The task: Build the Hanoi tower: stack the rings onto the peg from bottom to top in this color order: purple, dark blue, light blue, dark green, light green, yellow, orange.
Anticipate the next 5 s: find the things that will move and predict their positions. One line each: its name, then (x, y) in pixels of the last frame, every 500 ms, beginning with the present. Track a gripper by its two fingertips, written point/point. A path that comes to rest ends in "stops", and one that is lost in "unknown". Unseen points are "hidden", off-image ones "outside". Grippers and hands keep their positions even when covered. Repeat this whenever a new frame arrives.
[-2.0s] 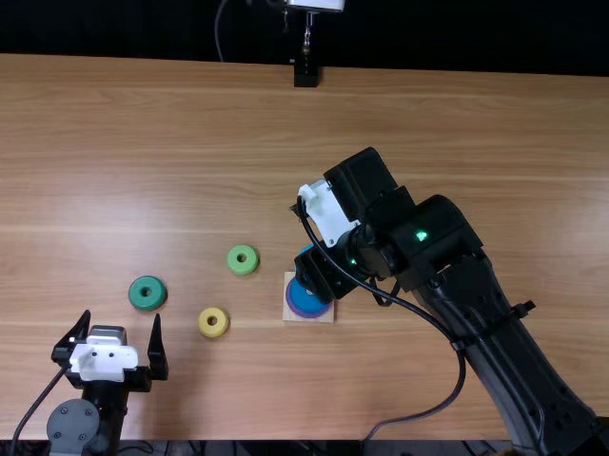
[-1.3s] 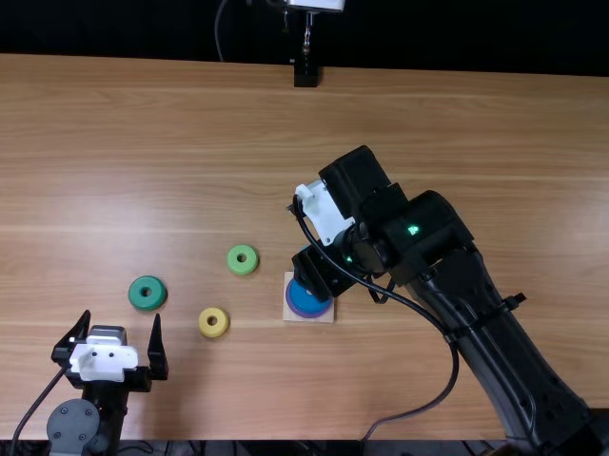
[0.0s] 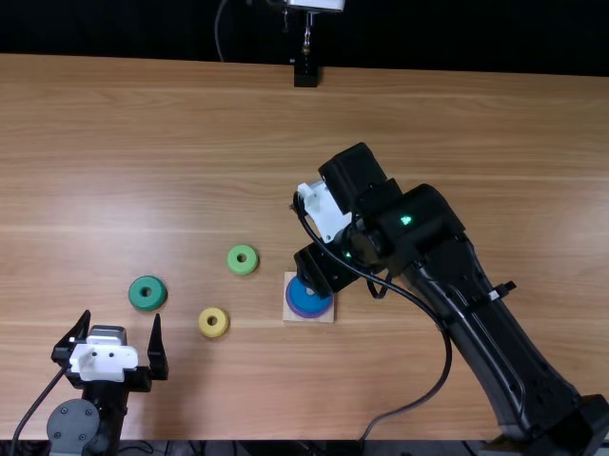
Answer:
light blue ring: (318, 262) (316, 267) (311, 289) stops
robot's right gripper: (299, 276)/(333, 252) (297, 277)/(330, 254) (291, 273)/(334, 244) (288, 190)/(342, 170) (423, 161)/(497, 150) (482, 264)/(554, 269) (470, 303)/(538, 306) (467, 303)/(535, 306) (456, 305)/(522, 307) stops

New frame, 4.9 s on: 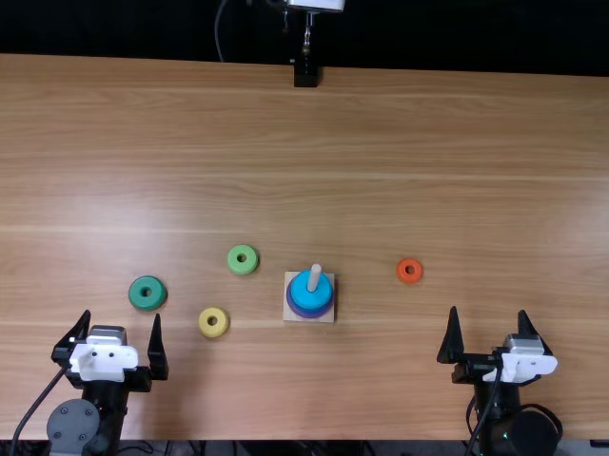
robot's left gripper: (92, 311)/(158, 315) (92, 311)/(158, 315) (92, 311)/(158, 315) (95, 311)/(160, 315) (87, 296)/(156, 301) (55, 244)/(135, 245) (73, 244)/(150, 247) (72, 250)/(148, 252) (87, 267)/(154, 271) (98, 279)/(160, 281) (108, 293)/(168, 296)

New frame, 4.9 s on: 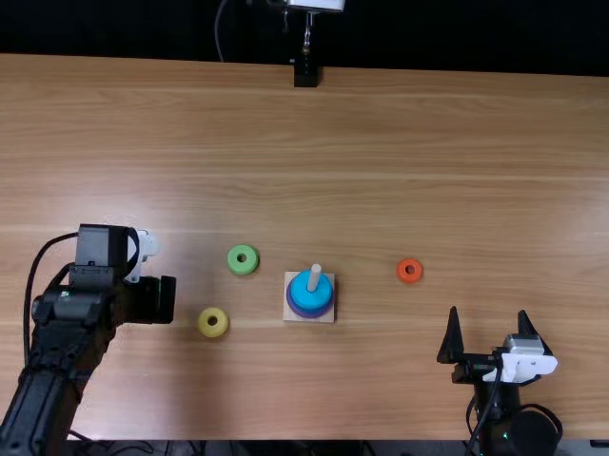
robot's left gripper: (106, 291)/(166, 294) (112, 276)/(170, 278) (116, 284)/(172, 287) (118, 290)/(173, 293) (121, 276)/(173, 278) (127, 266)/(168, 268) (118, 284)/(170, 286) (113, 292)/(168, 292) (122, 291)/(158, 292) (125, 276)/(162, 278) (160, 267)/(200, 272)

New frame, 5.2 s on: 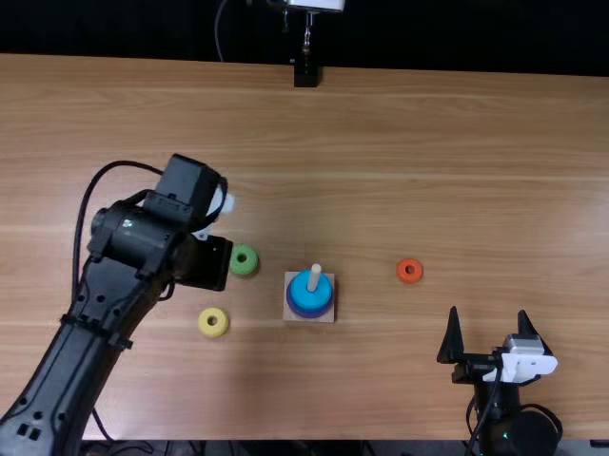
robot's left gripper: (179, 260)/(221, 267) (243, 250)/(283, 261) (293, 245)/(334, 256) (296, 252)/(337, 263) (300, 256)/(341, 268) (292, 269)/(331, 280) (287, 265)/(339, 280) (267, 198)/(328, 207) (211, 217)/(269, 224) (211, 236)/(264, 249) (209, 246)/(261, 261)

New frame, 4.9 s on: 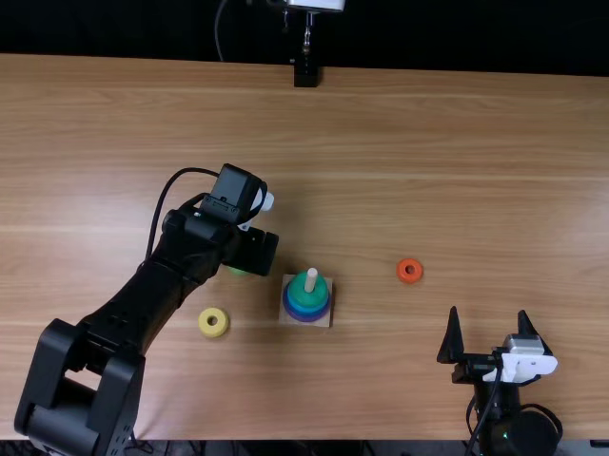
robot's left gripper: (211, 239)/(263, 254) (208, 254)/(259, 269) (208, 256)/(259, 271) (203, 252)/(254, 267) (211, 233)/(262, 247) (204, 249)/(255, 264) (210, 250)/(250, 261) (215, 252)/(245, 261) (210, 243)/(241, 253) (233, 237)/(267, 250) (261, 251)/(298, 263)

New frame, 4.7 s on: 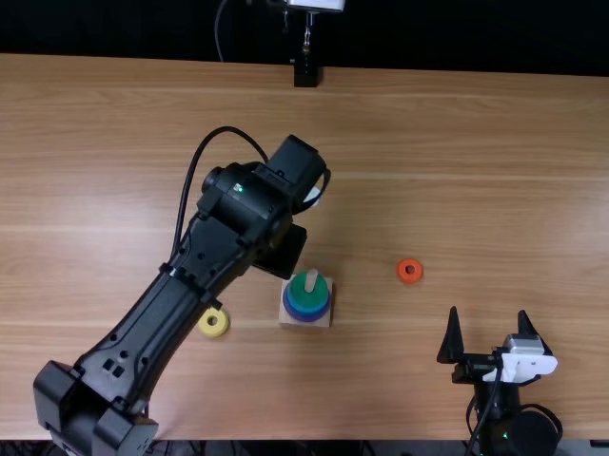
robot's left gripper: (247, 244)/(283, 257) (269, 256)/(306, 268) (283, 259)/(320, 272) (294, 259)/(331, 272) (294, 259)/(331, 272) (295, 261)/(331, 274) (290, 270)/(325, 283) (293, 278)/(342, 295) (291, 213)/(352, 228) (221, 231)/(284, 237) (180, 290)/(237, 308)

